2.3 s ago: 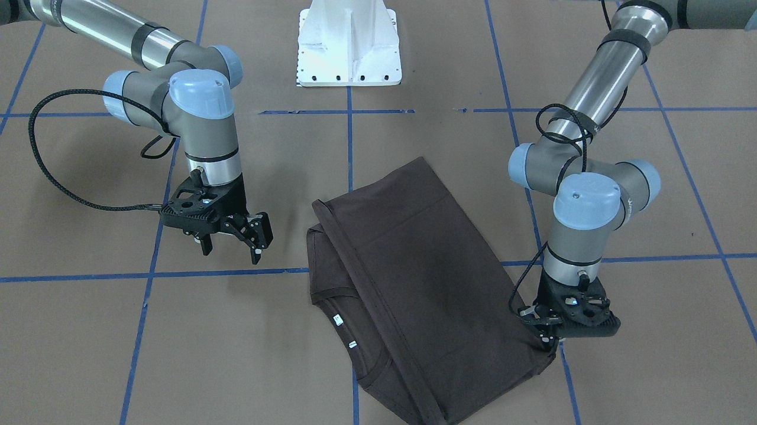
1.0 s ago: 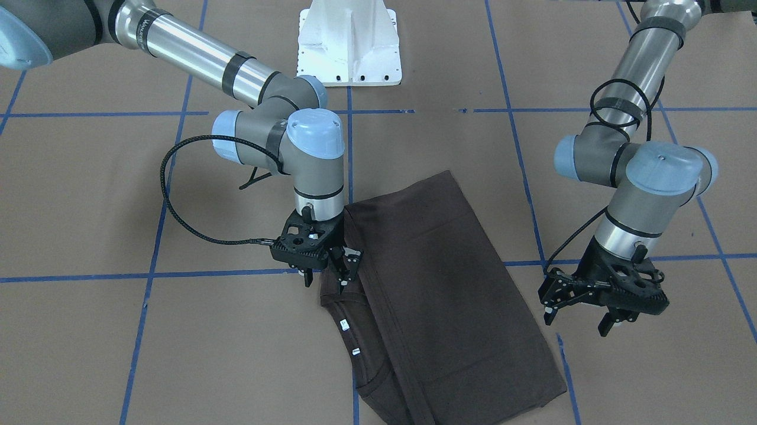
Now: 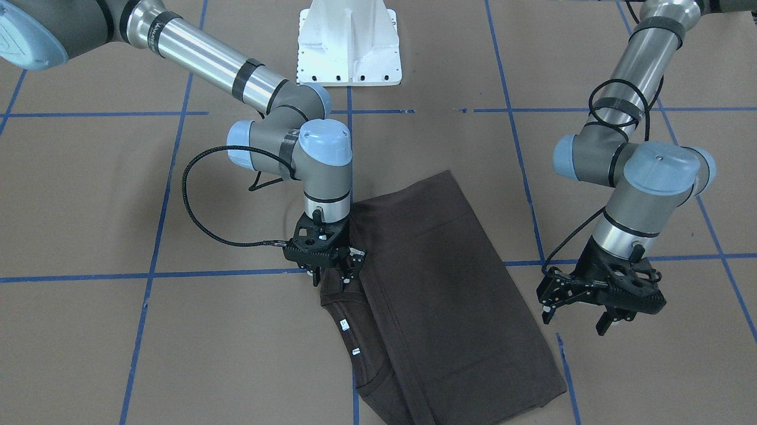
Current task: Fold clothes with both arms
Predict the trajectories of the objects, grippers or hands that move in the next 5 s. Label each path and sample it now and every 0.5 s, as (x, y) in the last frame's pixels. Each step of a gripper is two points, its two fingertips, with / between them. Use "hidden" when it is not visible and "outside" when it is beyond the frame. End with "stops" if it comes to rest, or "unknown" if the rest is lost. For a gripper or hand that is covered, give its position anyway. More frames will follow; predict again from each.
dark brown T-shirt: (438, 305) (438, 305) (438, 305) (427, 299) (385, 275) (350, 254) (333, 242) stops
robot's left gripper: (597, 332)/(546, 322) (595, 332)/(545, 321) (594, 331)/(544, 321) (591, 330)/(542, 320) (588, 329)/(539, 319) (579, 326)/(531, 316) (573, 323)/(526, 313) (570, 322)/(523, 311) stops
robot's right gripper: (343, 289)/(319, 284) (343, 286)/(319, 281) (340, 285)/(322, 282) (333, 283)/(332, 282) (305, 238)/(304, 238) (268, 182)/(267, 182) (260, 178)/(254, 178) (287, 151)/(252, 153) (306, 127)/(268, 130) (303, 126)/(281, 128) (294, 126)/(293, 126)

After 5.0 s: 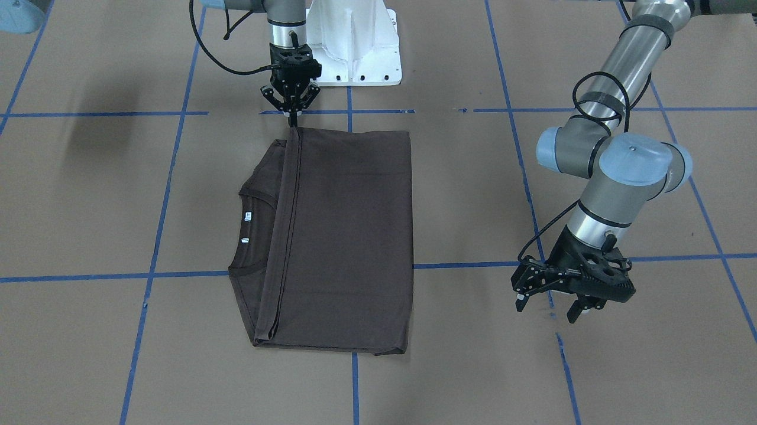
robot's left gripper: (567, 320)/(520, 309) (567, 320)/(519, 309) (565, 320)/(518, 309) (565, 319)/(517, 308) (562, 318)/(515, 307) (561, 318)/(514, 307) (559, 317)/(512, 306) (554, 314)/(508, 304) (549, 312)/(503, 301) (491, 255)/(450, 246) (441, 166)/(408, 159)
robot's right gripper: (294, 126)/(293, 126) (284, 127)/(283, 127) (271, 123)/(269, 123) (286, 116)/(258, 114) (283, 124)/(244, 124) (277, 129)/(239, 130) (272, 136)/(233, 135) (254, 146)/(214, 145) (237, 158)/(195, 157) (234, 150)/(195, 154) (222, 144)/(190, 146)

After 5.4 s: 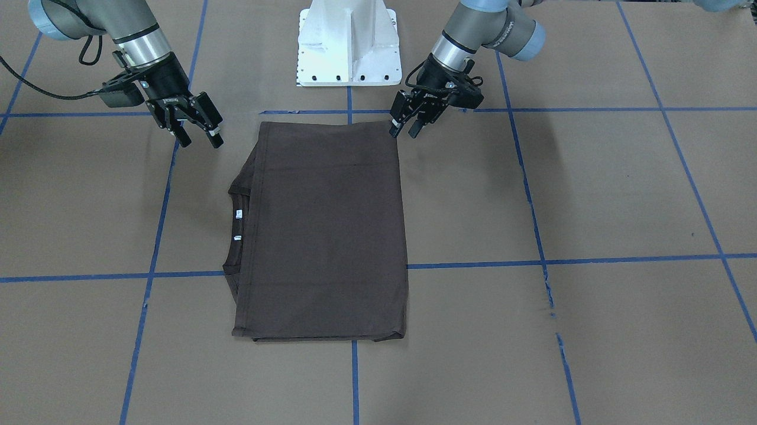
robot's left gripper: (415, 137)/(391, 136) (396, 127)/(381, 127) (393, 128)/(377, 128) (386, 128)/(375, 128) (385, 129)/(375, 129) (380, 129)/(379, 129) (377, 128)/(377, 128) stops
robot's right gripper: (220, 147)/(190, 147) (218, 148)/(189, 148) (218, 149)/(188, 148) (217, 149)/(188, 148) (218, 149)/(188, 148) (224, 148)/(196, 146) (261, 146)/(242, 141) (280, 147)/(260, 140) (277, 150)/(256, 141) stops

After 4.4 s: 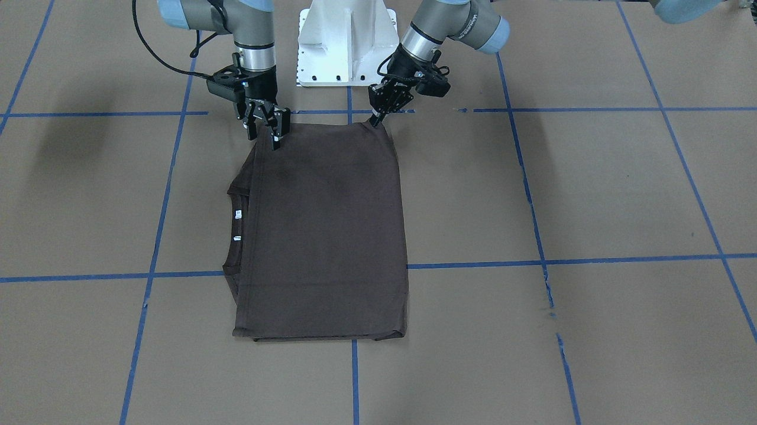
dark brown T-shirt: (322, 231) (322, 231) (322, 231) (322, 231) (330, 206) (343, 170) (353, 145) (354, 160) (355, 175) (356, 185) (356, 189)
robot's left gripper: (373, 126)/(372, 126) (373, 126)/(372, 126) (373, 126)/(372, 126) (372, 125)/(372, 125) (371, 121)/(370, 121) (376, 69)/(376, 68) (390, 29)/(389, 28) (390, 63)/(389, 63) (399, 114)/(398, 114) (410, 161)/(409, 161) (417, 182)/(416, 183)
robot's right gripper: (276, 150)/(254, 140) (275, 151)/(253, 141) (274, 151)/(254, 143) (269, 149)/(266, 147) (271, 148)/(270, 147) (291, 114)/(290, 114) (293, 65)/(292, 65) (292, 96)/(291, 96) (299, 133)/(297, 132) (302, 166)/(301, 166) (302, 192)/(301, 191)

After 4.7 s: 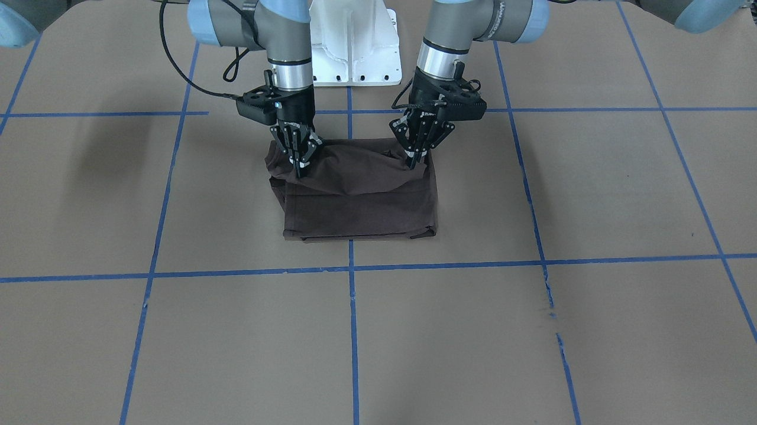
robot's left gripper: (412, 169)/(412, 170) (419, 189)/(418, 189) (420, 197)/(419, 198) (424, 202)/(423, 202) (441, 209)/(425, 211) (467, 212)/(426, 214) (465, 209)/(425, 211) (441, 187)/(402, 187) (428, 173)/(390, 172) (418, 181)/(380, 180) (424, 195)/(384, 196)
robot's right gripper: (302, 178)/(300, 178) (305, 197)/(304, 196) (306, 201)/(305, 201) (304, 203)/(302, 202) (319, 201)/(291, 192) (339, 175)/(299, 171) (335, 175)/(293, 177) (319, 189)/(274, 193) (310, 195)/(264, 198) (306, 196)/(260, 198) (304, 196)/(258, 198)

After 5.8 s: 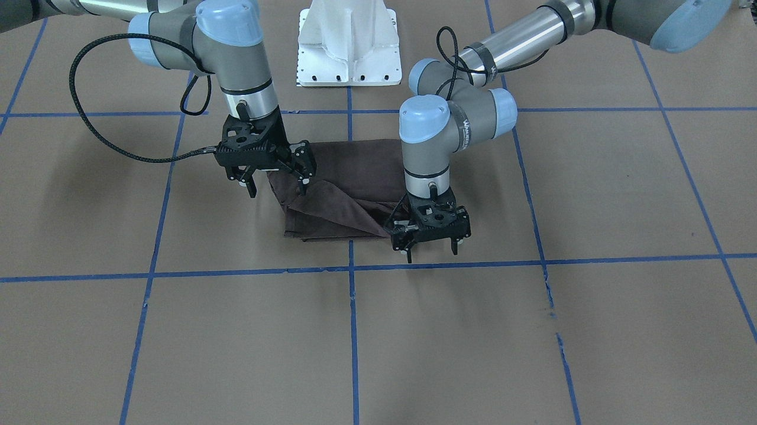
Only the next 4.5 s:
dark brown T-shirt: (356, 189) (356, 189) (356, 189) (356, 189) (356, 189) (356, 189) (348, 199) (343, 207) stops
robot's left gripper: (460, 260)/(418, 268) (496, 274)/(448, 270) (510, 269)/(461, 260) (511, 268)/(463, 259) (513, 268)/(465, 259) (514, 267)/(466, 259) stops
robot's right gripper: (304, 192)/(258, 195) (319, 184)/(275, 184) (339, 188)/(296, 184) (351, 199)/(310, 193) (348, 194)/(310, 189) (332, 200)/(315, 199) (304, 224)/(304, 224) (312, 253)/(295, 252) (339, 245)/(294, 248) (333, 211)/(290, 214)

